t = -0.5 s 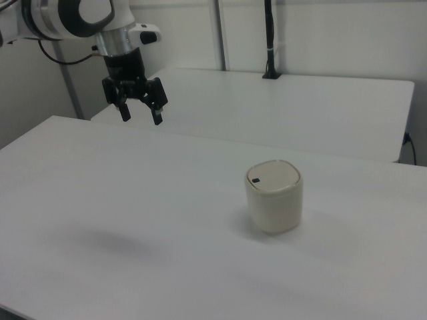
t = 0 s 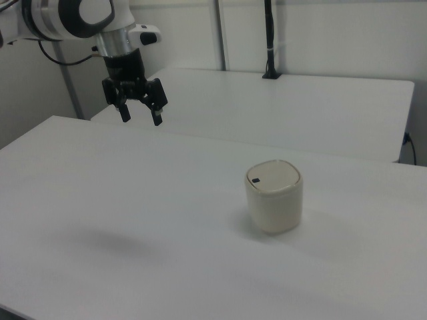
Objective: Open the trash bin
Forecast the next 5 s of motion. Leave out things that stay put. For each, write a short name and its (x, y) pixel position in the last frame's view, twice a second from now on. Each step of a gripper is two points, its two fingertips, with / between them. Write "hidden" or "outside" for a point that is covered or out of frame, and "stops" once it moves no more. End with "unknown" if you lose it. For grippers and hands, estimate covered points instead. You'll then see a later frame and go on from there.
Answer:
cream trash bin lid: (274, 175) (274, 175) (274, 175) (274, 175) (274, 175) (274, 176) (274, 176) (282, 164) (288, 155) stops
gripper: (158, 125)/(129, 122) (154, 129)/(136, 127) (146, 130)/(146, 130) (182, 137)/(181, 137) (245, 158)/(245, 157) (257, 174)/(256, 174) (257, 183)/(257, 182) (254, 173)/(253, 172) (196, 141)/(195, 141) (148, 127)/(146, 127) (154, 130)/(133, 128)

